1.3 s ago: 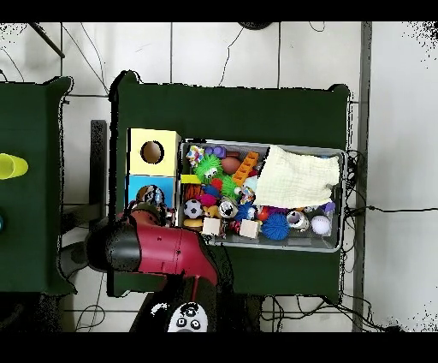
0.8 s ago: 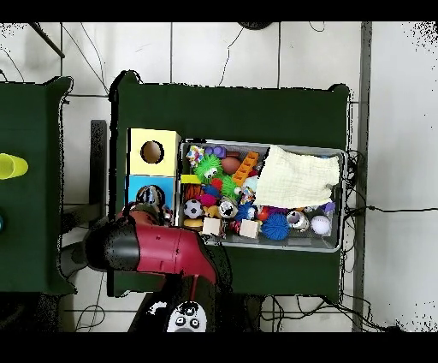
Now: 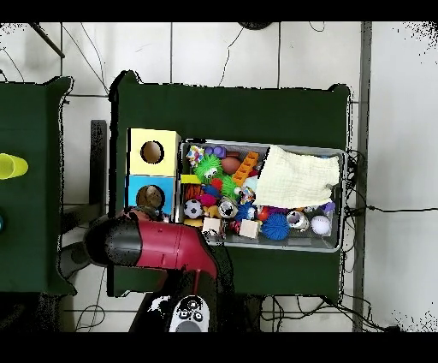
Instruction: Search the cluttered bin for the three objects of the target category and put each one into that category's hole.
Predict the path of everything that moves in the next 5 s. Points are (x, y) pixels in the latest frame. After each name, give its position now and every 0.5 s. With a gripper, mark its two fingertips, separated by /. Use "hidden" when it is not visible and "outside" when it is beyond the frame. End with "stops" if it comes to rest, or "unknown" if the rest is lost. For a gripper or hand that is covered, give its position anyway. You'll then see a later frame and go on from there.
cream cloth: (296, 178) (296, 178) (296, 178) (296, 178) (296, 178) (296, 178) (296, 177) (296, 176) (296, 179) (296, 187) (299, 195)
light blue cloth: (262, 185) (262, 185) (262, 185) (262, 185) (262, 185) (263, 184) (264, 182) (264, 182) (265, 187) (268, 202) (274, 216)
gripper: (154, 210)/(168, 213) (170, 199)/(184, 203) (211, 180)/(224, 185) (247, 176)/(260, 182) (274, 172)/(286, 177) (277, 166)/(289, 170) (277, 165)/(286, 168) (279, 166)/(281, 166) (280, 172)/(282, 172) (286, 205)/(287, 205) (295, 215)/(296, 215)

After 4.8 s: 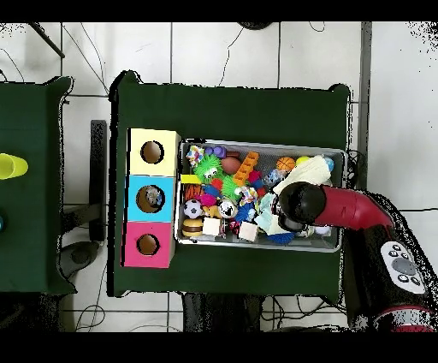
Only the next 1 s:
cream cloth: (296, 192) (301, 198) (302, 205)
light blue cloth: (271, 213) (277, 220) (279, 227)
gripper: (290, 212)/(291, 212) (298, 219)/(299, 219) (301, 241)/(302, 241)

